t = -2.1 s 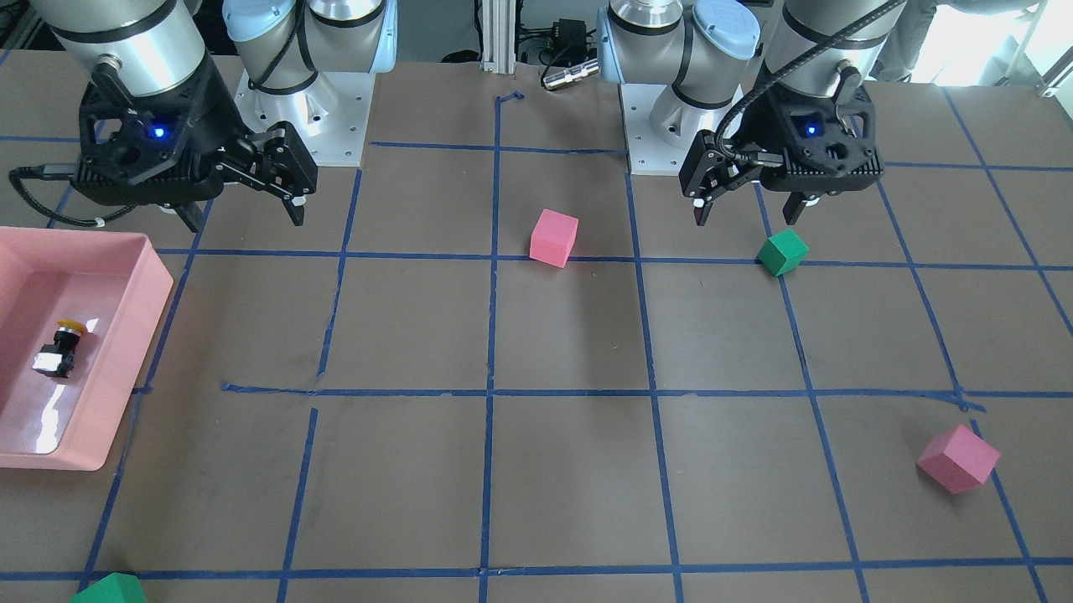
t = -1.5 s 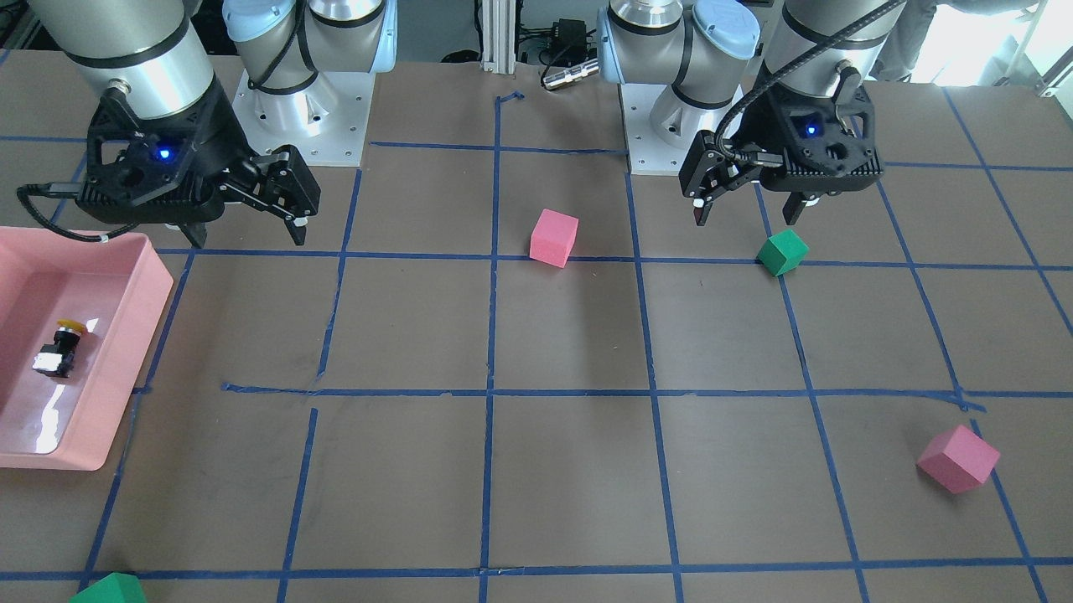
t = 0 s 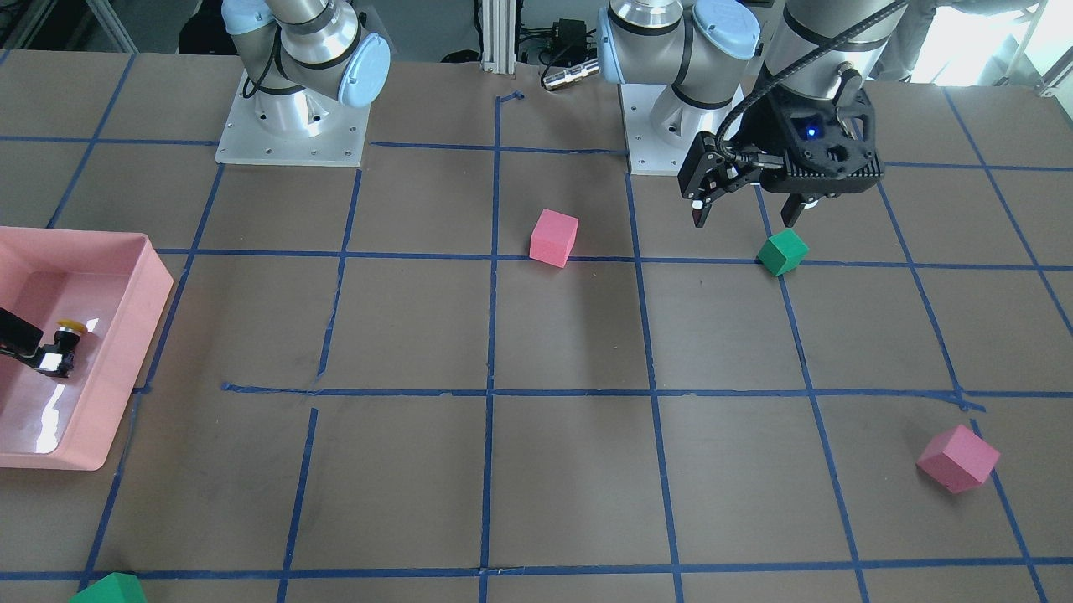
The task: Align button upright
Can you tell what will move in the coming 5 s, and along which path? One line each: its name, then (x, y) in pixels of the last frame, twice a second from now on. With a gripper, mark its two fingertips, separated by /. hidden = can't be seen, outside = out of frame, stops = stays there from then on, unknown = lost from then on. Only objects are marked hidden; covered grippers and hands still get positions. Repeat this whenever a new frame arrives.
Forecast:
black push button with yellow cap: (59, 348) (59, 348) (59, 348) (59, 348) (59, 348) (59, 348) (59, 348) (54, 349) (47, 349) (41, 350) (147, 360)
robot's right gripper: (39, 359)/outside (63, 357)/outside (84, 353)/(23, 346) (91, 347)/(31, 341) (88, 347)/(27, 341) (81, 361)/(21, 355) (82, 367)/(26, 362) (76, 368)/(31, 363) (65, 367)/(38, 364) (18, 372)/outside (19, 374)/outside

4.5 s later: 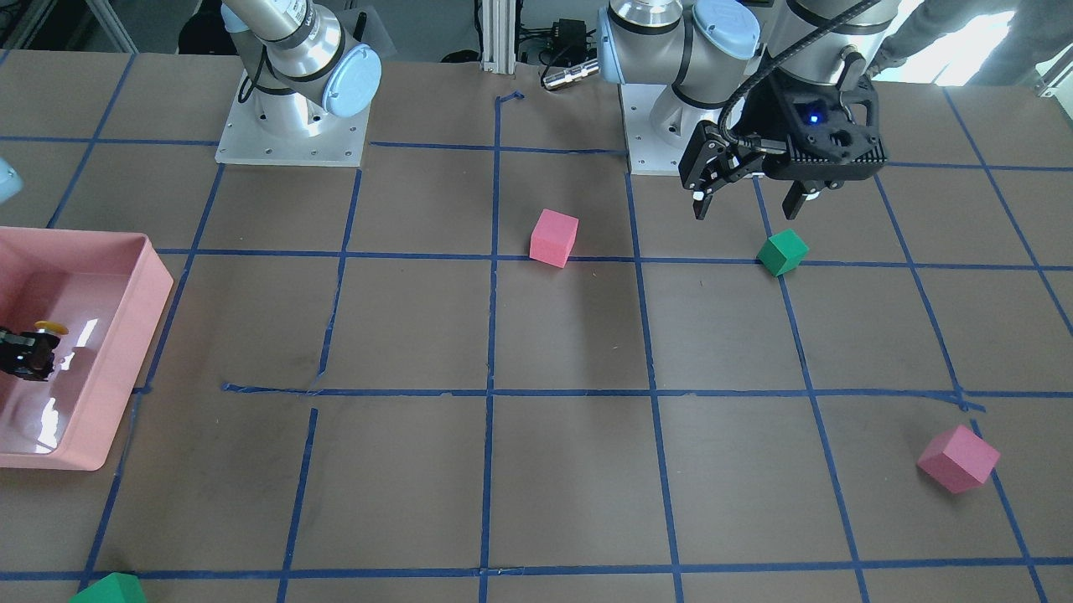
black push button with yellow cap: (40, 350) (151, 360) (262, 370) hidden hidden hidden hidden hidden hidden hidden hidden
robot's right gripper: (15, 372)/outside (22, 375)/outside (206, 396)/(172, 395) (416, 406)/(387, 403) (502, 397)/(475, 396) (518, 397)/(492, 397) (518, 400)/(492, 401) (518, 402)/(491, 403) (519, 401)/(493, 402) (519, 399)/(491, 400) (526, 391)/(477, 394)

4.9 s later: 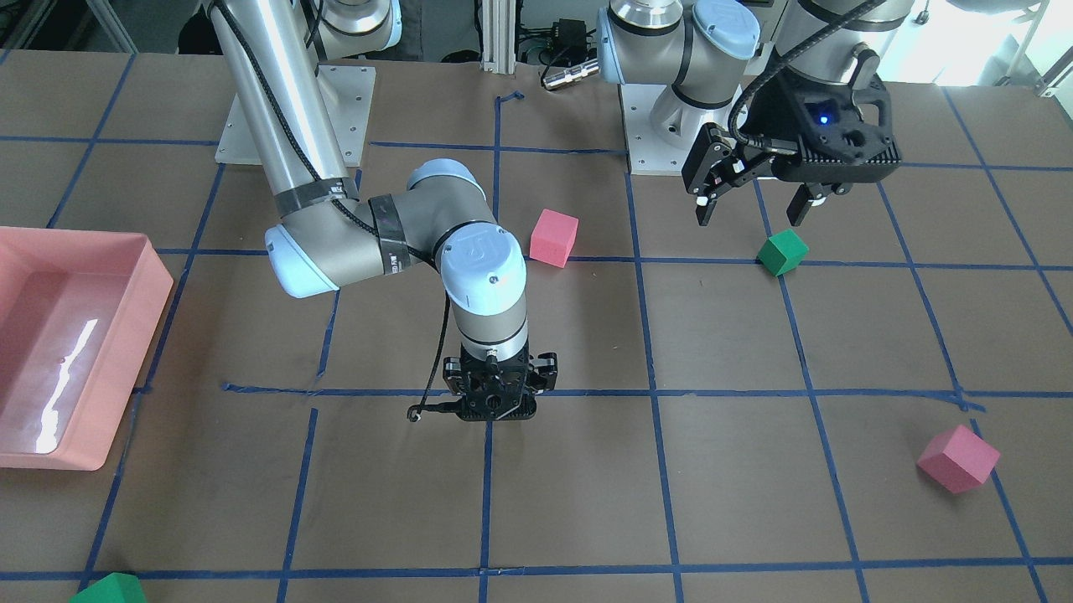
robot's left gripper: (785, 221)/(702, 221) (769, 225)/(689, 227) (700, 289)/(626, 292) (626, 334)/(559, 336) (567, 352)/(505, 352) (541, 370)/(482, 370) (529, 374)/(476, 372) (515, 380)/(490, 378) (549, 410)/(521, 411) (516, 378)/(493, 390) (473, 361)/(461, 383)
robot's right gripper: (527, 393)/(480, 395) (468, 359)/(403, 361) (349, 292)/(272, 290) (315, 207)/(232, 207) (319, 205)/(233, 204) (314, 213)/(227, 211) stops

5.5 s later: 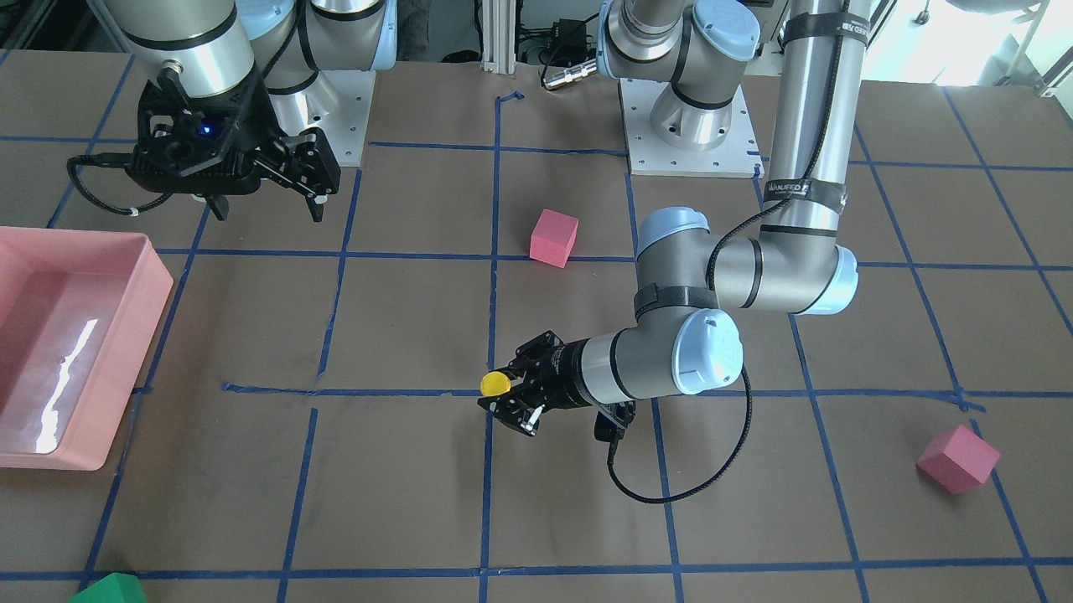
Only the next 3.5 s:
robot's left gripper: (491, 375)/(482, 399) (489, 373)/(480, 397) (500, 359)/(479, 414) (532, 320)/(506, 378) (613, 222)/(568, 260) (736, 217)/(656, 225) (766, 234)/(678, 226) (754, 232)/(668, 226)

